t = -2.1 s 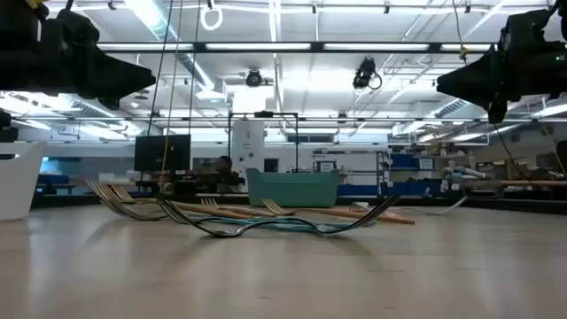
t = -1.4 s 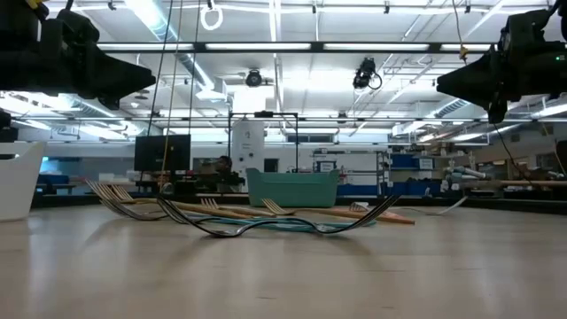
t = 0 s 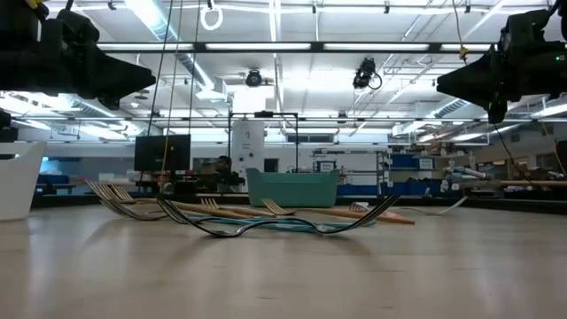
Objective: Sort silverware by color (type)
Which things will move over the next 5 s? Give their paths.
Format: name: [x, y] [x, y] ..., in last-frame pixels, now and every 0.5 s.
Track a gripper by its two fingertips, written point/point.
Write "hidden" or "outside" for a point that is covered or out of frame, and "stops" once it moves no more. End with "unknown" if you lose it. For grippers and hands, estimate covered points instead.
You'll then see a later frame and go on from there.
robot's left gripper: [155, 81]/[151, 76] [155, 83]/[151, 74] [155, 84]/[151, 74] [154, 55]/[152, 46] [162, 86]/[163, 81] [181, 86]/[184, 81] [208, 80]/[210, 75] [218, 68]/[218, 60] [216, 62]/[215, 53] [209, 78]/[207, 68] [206, 82]/[203, 74]
robot's right gripper: [437, 83]/[437, 90] [437, 87]/[437, 90] [437, 68]/[438, 72] [443, 37]/[443, 45] [425, 62]/[426, 69] [403, 77]/[406, 83] [328, 110]/[331, 116] [291, 72]/[294, 78] [290, 86]/[294, 93] [280, 126]/[286, 130] [287, 152]/[296, 155]

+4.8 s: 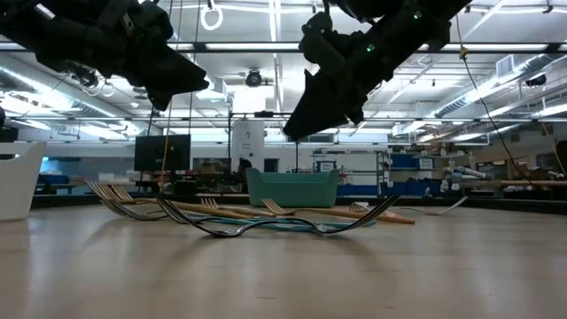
wooden-handled gold fork: [338, 213] [338, 213] [338, 213] [339, 213] [339, 212] [341, 212] [353, 207] [362, 192] [358, 177] [349, 162] [325, 139]
robot's left gripper: [208, 84]/[205, 75] [207, 79]/[205, 73] [213, 77]/[211, 73] [213, 69]/[211, 66] [214, 76]/[212, 71] [213, 78]/[211, 73] [210, 90]/[208, 85] [209, 94]/[208, 90] [214, 90]/[213, 86] stops
robot's right gripper: [286, 135]/[293, 139] [289, 185]/[297, 183] [291, 197]/[300, 195] [302, 209]/[311, 206] [308, 219]/[313, 218] [316, 221]/[316, 221] [328, 215]/[328, 215] [336, 189]/[337, 189] [339, 178]/[339, 178] [328, 167]/[328, 167] [301, 132]/[301, 132]

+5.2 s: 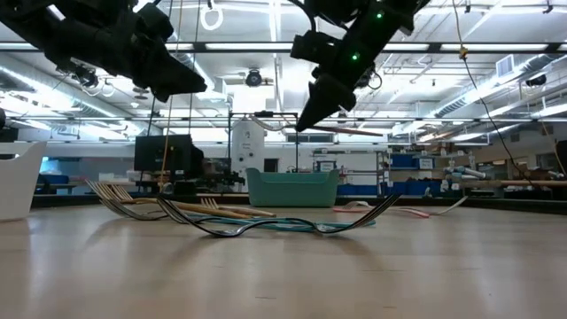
wooden-handled gold fork: [316, 128] [301, 121] [295, 117] [288, 114] [280, 120] [283, 133] [283, 142] [284, 162] [288, 178] [294, 185] [298, 190]
robot's left gripper: [206, 88]/[203, 82] [190, 101]/[187, 94] [190, 94]/[187, 86] [203, 80]/[202, 74] [205, 87]/[206, 83] [200, 102]/[199, 98] [202, 95]/[202, 92] [202, 97]/[202, 94] stops
robot's right gripper: [298, 128]/[298, 128] [284, 119]/[284, 118] [280, 115]/[281, 114] [277, 102]/[277, 101] [266, 122]/[267, 121] [269, 128]/[269, 128] [268, 138]/[269, 138] [274, 160]/[275, 160] [275, 178]/[276, 178] [284, 182]/[284, 182] [288, 188]/[289, 188]

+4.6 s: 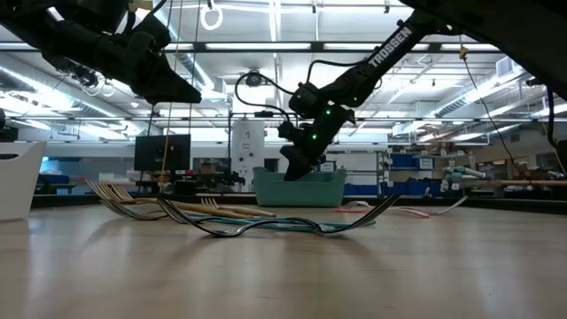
robot's left gripper: [201, 100]/[200, 96] [201, 100]/[201, 96] [201, 100]/[201, 96] [200, 100]/[200, 97] [193, 114]/[192, 111] [181, 112]/[179, 107] [171, 119]/[170, 114] [162, 113]/[161, 107] [167, 105]/[166, 98] stops
robot's right gripper: [286, 184]/[286, 184] [287, 190]/[289, 190] [286, 191]/[292, 190] [283, 178]/[291, 177] [276, 157]/[285, 155] [270, 151]/[279, 149] [256, 138]/[266, 137] [226, 138]/[239, 140] [223, 150]/[238, 152] [212, 163]/[229, 165] [208, 186]/[226, 187]

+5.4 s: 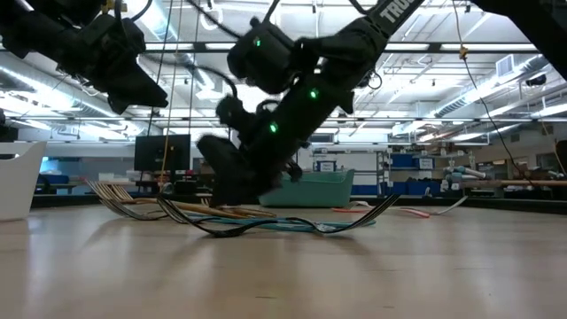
wooden-handled gold fork: [237, 209] [248, 209] [267, 202] [266, 182] [274, 165] [279, 130] [285, 131] [291, 132] [295, 134] [299, 138] [303, 143]
wooden-handled gold fork: [181, 206] [196, 209] stops
robot's left gripper: [167, 104]/[166, 97] [166, 105]/[165, 98] [166, 105]/[165, 98] [166, 106]/[165, 99] [165, 107]/[164, 100] [169, 99]/[167, 92] [172, 77]/[168, 68] [175, 69]/[172, 60] stops
robot's right gripper: [212, 208]/[230, 207] [225, 215]/[232, 214] [235, 202]/[236, 202] [234, 182]/[234, 182] [243, 166]/[244, 166] [256, 130]/[257, 130] [270, 127]/[270, 127] [273, 133]/[273, 132] [269, 122]/[270, 122] [273, 126]/[274, 126] [284, 138]/[284, 138]

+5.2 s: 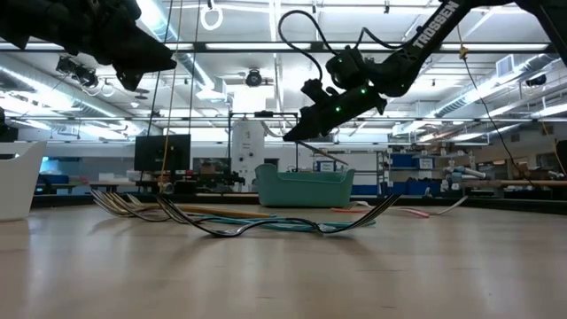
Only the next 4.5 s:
wooden-handled gold fork: [305, 144] [304, 165] [312, 182] hidden hidden hidden hidden hidden hidden hidden
robot's left gripper: [176, 64]/[173, 55] [180, 61]/[177, 53] [180, 62]/[177, 54] [180, 62]/[177, 54] [179, 64]/[176, 56] [178, 66]/[175, 58] [178, 66]/[175, 57] [184, 67]/[181, 58] [203, 83]/[201, 74] [208, 90]/[207, 80]
robot's right gripper: [282, 138]/[283, 138] [285, 169]/[286, 169] [291, 176]/[292, 176] [291, 177]/[295, 177] [296, 169]/[299, 168] [298, 164]/[302, 164] [297, 120]/[301, 121] [285, 96]/[289, 101] [295, 110]/[298, 114] [298, 107]/[301, 112]

